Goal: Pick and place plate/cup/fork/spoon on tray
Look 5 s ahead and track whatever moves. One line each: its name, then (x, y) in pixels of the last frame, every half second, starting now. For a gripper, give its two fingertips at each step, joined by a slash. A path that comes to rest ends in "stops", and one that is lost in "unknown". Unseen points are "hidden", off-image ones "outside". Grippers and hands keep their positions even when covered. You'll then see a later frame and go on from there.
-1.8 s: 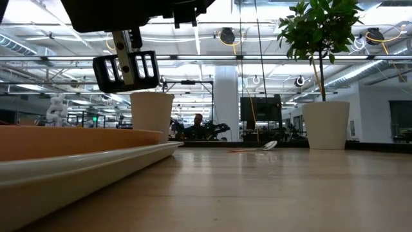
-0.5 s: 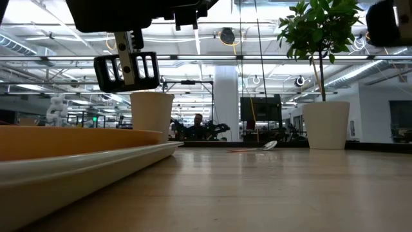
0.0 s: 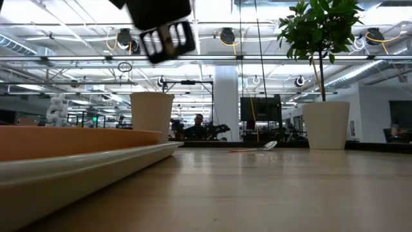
metal fork with orange handle: hidden (200, 1) (196, 9) (192, 16) (191, 15) (165, 11) (103, 50) (40, 89) (10, 129) (43, 153) (51, 153)
robot's left gripper: outside outside (207, 23)/outside (208, 38)/(204, 12) (206, 29)/(205, 21) (191, 14)/(191, 12) outside outside outside outside outside
robot's right gripper: outside outside (294, 3)/(294, 3) (282, 10)/(282, 10) (282, 10)/(282, 10) outside outside outside outside outside outside

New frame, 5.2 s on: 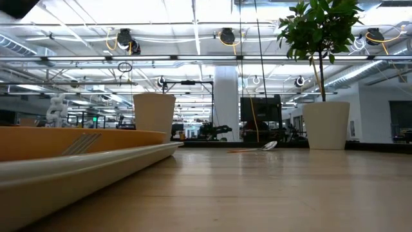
metal spoon with orange handle: (255, 148) (255, 148) (255, 148) (255, 148) (255, 148) (254, 148) (255, 148) (277, 151) (299, 147) (300, 135) (291, 122)
robot's left gripper: outside outside (210, 6)/outside (215, 19)/(217, 14) (222, 34)/(224, 30) (223, 33)/(225, 29) (226, 30)/(228, 25) (229, 30)/(232, 26) (256, 36)/(259, 31) (277, 73)/(283, 68) (284, 103)/(297, 99)
robot's right gripper: outside outside/(311, 4) (272, 93)/(266, 93) (257, 115)/(252, 114) (254, 139)/(249, 138) (258, 149)/(256, 149) (266, 162)/(266, 162) (284, 156)/(284, 156) (309, 156)/(309, 156) (298, 136)/(298, 136) (291, 126)/(291, 126)

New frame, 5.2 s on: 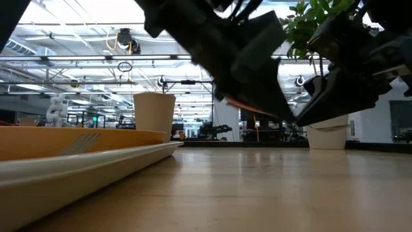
metal spoon with orange handle: (288, 117) (287, 116) (286, 115) (248, 43) hidden hidden hidden hidden hidden hidden hidden
robot's left gripper: (279, 116)/(291, 115) (282, 121)/(288, 120) (284, 118)/(285, 118) (247, 72)/(248, 71) outside outside outside outside outside (159, 6)/(159, 5) (123, 23)/(122, 23)
robot's right gripper: (291, 124)/(291, 124) (290, 122)/(290, 122) (286, 116)/(285, 116) (293, 37)/(283, 49) (321, 7)/(303, 29) outside/(327, 9) outside/(331, 9) outside/(330, 8) outside (340, 42)/(340, 42) (345, 43)/(345, 43)

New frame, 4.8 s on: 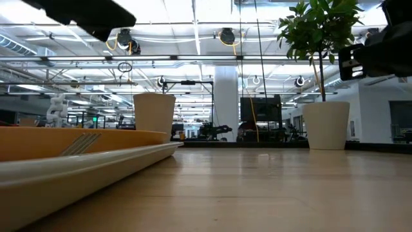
robot's left gripper: (136, 19)/(136, 19) (108, 31)/(107, 30) (94, 41)/(94, 40) (100, 43)/(100, 43) (107, 46)/(106, 46) (103, 56)/(102, 56) (105, 55)/(104, 55) (106, 54)/(105, 54) (99, 51)/(99, 51) (88, 49)/(88, 49) (81, 46)/(81, 45)
robot's right gripper: (347, 54)/(347, 54) (337, 49)/(337, 49) (315, 61)/(315, 61) (315, 65)/(315, 65) (319, 71)/(319, 71) (323, 76)/(323, 76) (326, 68)/(326, 68) (328, 61)/(328, 61) (328, 57)/(328, 57) stops

